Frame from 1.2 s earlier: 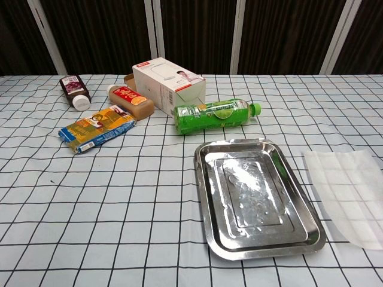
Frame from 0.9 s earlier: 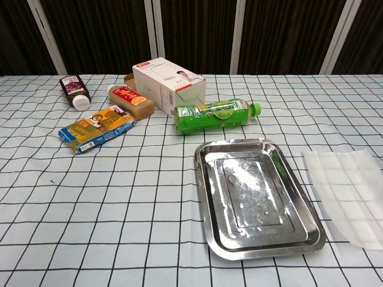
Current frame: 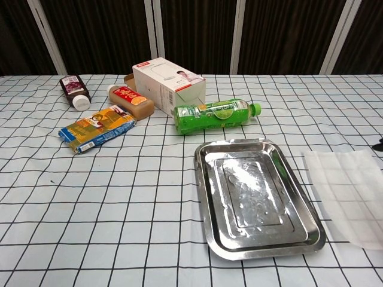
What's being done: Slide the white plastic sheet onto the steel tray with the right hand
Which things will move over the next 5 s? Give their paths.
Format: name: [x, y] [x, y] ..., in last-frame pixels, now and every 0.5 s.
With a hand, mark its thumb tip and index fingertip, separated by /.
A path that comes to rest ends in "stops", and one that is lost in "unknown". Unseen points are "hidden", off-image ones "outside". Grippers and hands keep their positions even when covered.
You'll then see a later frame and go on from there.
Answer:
white plastic sheet: [356, 194] [356, 194] [356, 194] [356, 194] [356, 194] [355, 194] [355, 193] [353, 192] [351, 187] [352, 175] [346, 166]

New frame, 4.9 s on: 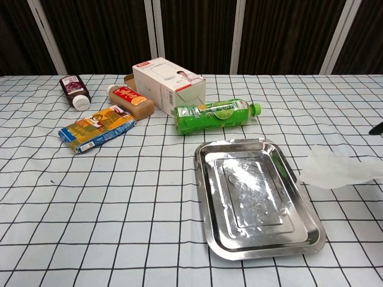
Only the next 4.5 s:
white plastic sheet: [347, 167] [315, 171] [278, 184] [280, 196] [272, 200] [253, 196] [259, 196] stops
right robot hand: outside outside [323, 180]/[350, 184] [329, 220]/[352, 220] [316, 226]/[337, 226] [293, 219]/[312, 218] [308, 222]/[326, 221] [307, 224]/[324, 222] [315, 223]/[317, 207] [328, 222]/[279, 157]

